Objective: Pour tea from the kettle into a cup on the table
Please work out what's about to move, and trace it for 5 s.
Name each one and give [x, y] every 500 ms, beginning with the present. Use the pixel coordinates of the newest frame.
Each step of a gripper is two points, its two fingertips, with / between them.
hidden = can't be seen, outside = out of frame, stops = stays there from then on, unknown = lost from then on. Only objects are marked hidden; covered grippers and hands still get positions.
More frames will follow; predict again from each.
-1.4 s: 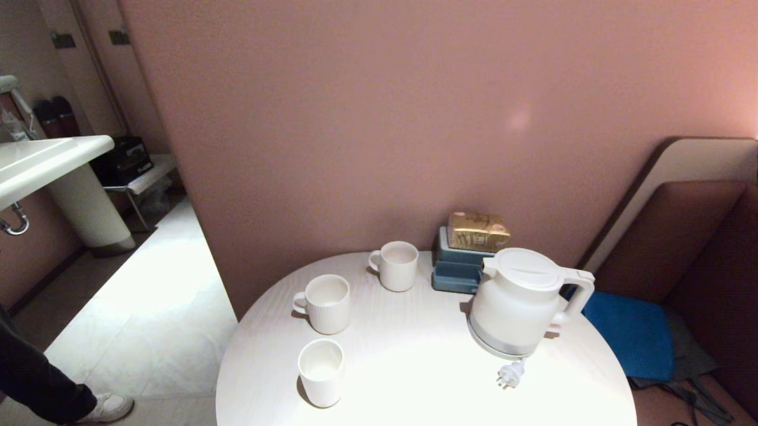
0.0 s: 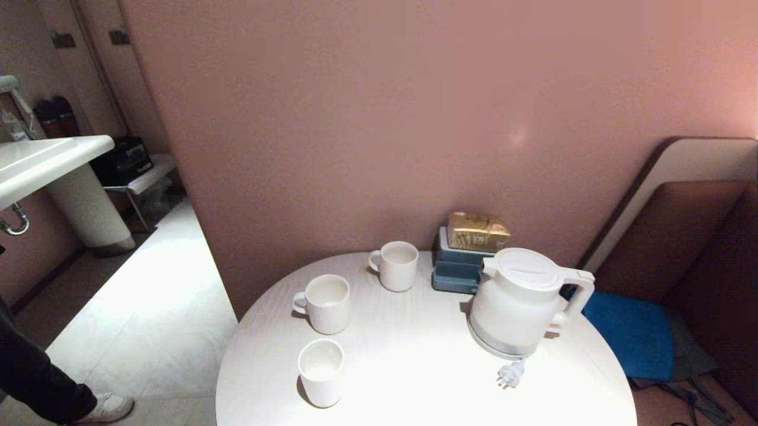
robot's right gripper: outside outside [749, 376]/[751, 376] [646, 366]/[648, 366] [608, 363]/[609, 363] [598, 334]/[600, 334] [591, 332]/[612, 333] [585, 323]/[630, 326] [570, 307]/[620, 310] [563, 298]/[614, 301] [558, 290]/[609, 294]

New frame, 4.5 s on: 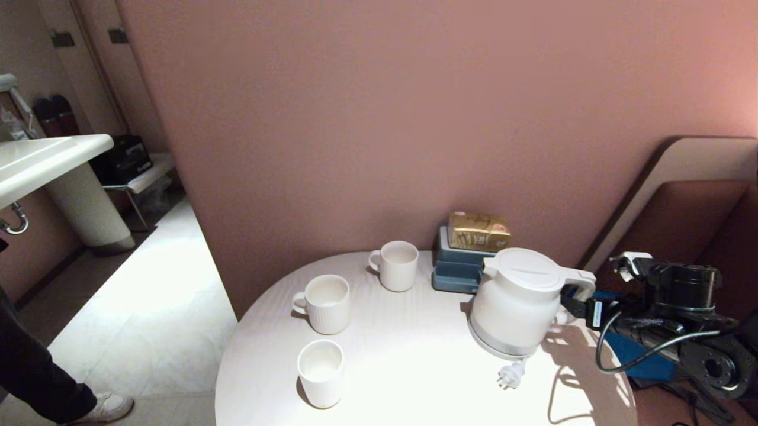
white electric kettle: [523, 302] [523, 302] [523, 302] [523, 302] [523, 302] [523, 302] [524, 302] [525, 302] [526, 295] [528, 287] [526, 283]
robot's right gripper: [563, 297]/[614, 300] [558, 290]/[608, 294] [556, 283]/[606, 286] [560, 285]/[599, 286] [557, 284]/[603, 286] [556, 284]/[605, 286] [565, 283]/[595, 284] [574, 283]/[581, 284] [565, 277]/[572, 277] [570, 259]/[578, 260] [575, 243]/[583, 243]

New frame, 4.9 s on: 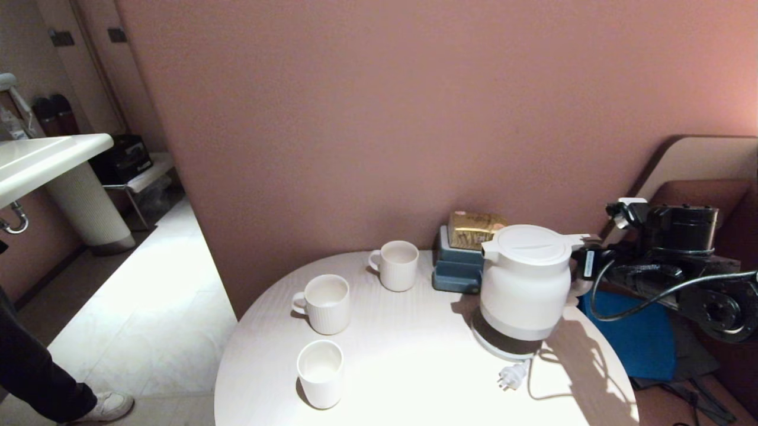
white electric kettle: [529, 282] [515, 290] [483, 323] [453, 345] [427, 357] [412, 358] [401, 357] [397, 351] [394, 344] [391, 337] [391, 332]
robot's right gripper: [575, 247]/[583, 247] [563, 244]/[572, 244] [531, 266]/[540, 265] [499, 281]/[508, 279] [473, 293]/[482, 291] [457, 291]/[466, 288] [443, 291]/[452, 287] [439, 289]/[448, 285] [434, 278]/[443, 274] [428, 265]/[437, 260] [425, 260]/[433, 255]

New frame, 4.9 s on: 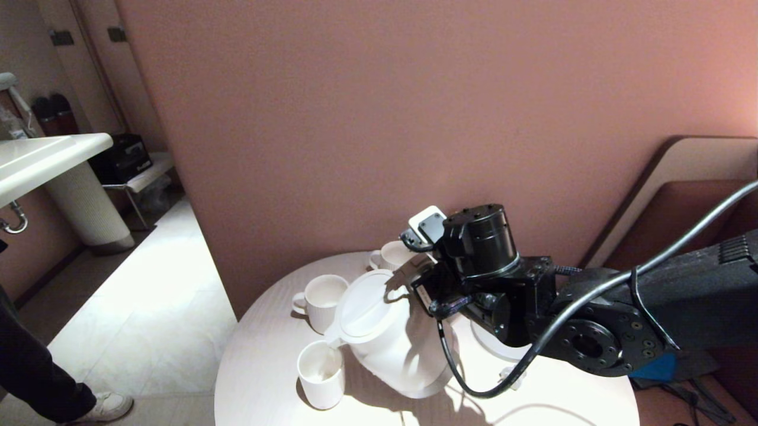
robot's right gripper: [425, 262]/[434, 257] [420, 259]/[429, 253] [419, 259]/[427, 253] [416, 260]/[424, 254] [413, 262]/[420, 256] [410, 258]/[418, 252] [410, 261]/[417, 254] [410, 259]/[417, 253] [406, 262]/[413, 255] stops

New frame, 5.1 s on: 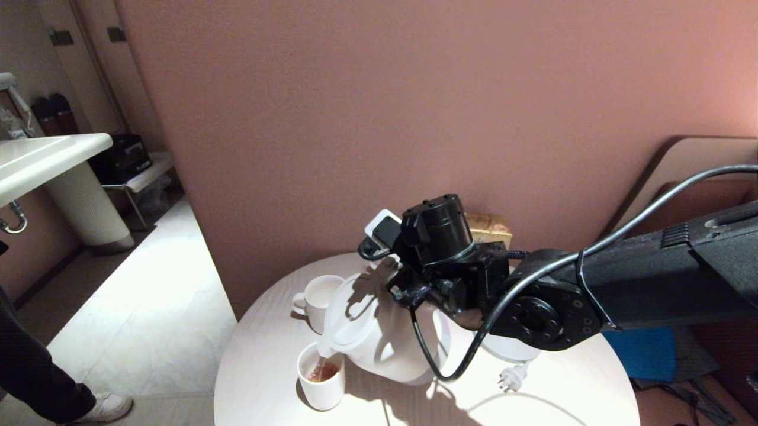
white electric kettle: [384, 324] [384, 324] [385, 324] [386, 324] [386, 324] [384, 328] [385, 329] [389, 342] [393, 337] [426, 319] [465, 296]
robot's right gripper: [402, 259]/[409, 251] [402, 258]/[409, 251] [402, 259]/[409, 251] [403, 259]/[410, 252] [403, 259]/[409, 252] [402, 262]/[409, 255] [407, 263]/[415, 256] [419, 276]/[427, 271] [434, 278]/[443, 275] [465, 270]/[474, 268] [516, 252]/[525, 252]

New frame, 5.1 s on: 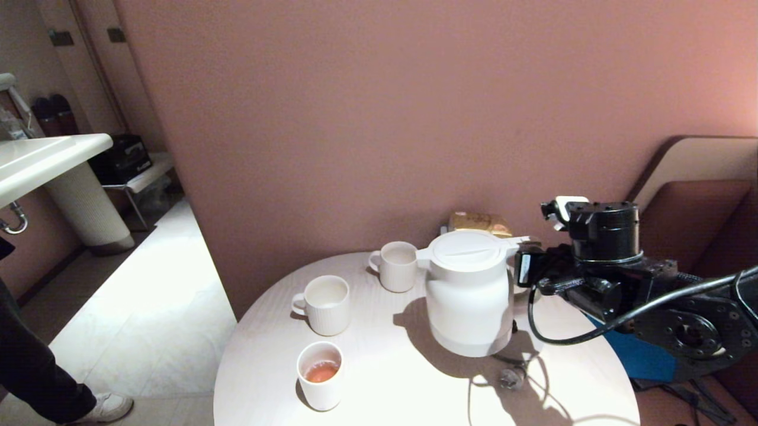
white electric kettle: [471, 292] [502, 287] [516, 298] [519, 299] [523, 298] [522, 302] stops
robot's right gripper: [521, 251]/[531, 251] [555, 252]/[564, 254] [570, 266]/[579, 267] [570, 272]/[579, 273] [577, 274]/[586, 275] [573, 282]/[582, 284] [573, 290]/[581, 291] [572, 293]/[580, 293] [573, 297]/[581, 298] [572, 301]/[580, 301] [572, 305]/[580, 306]

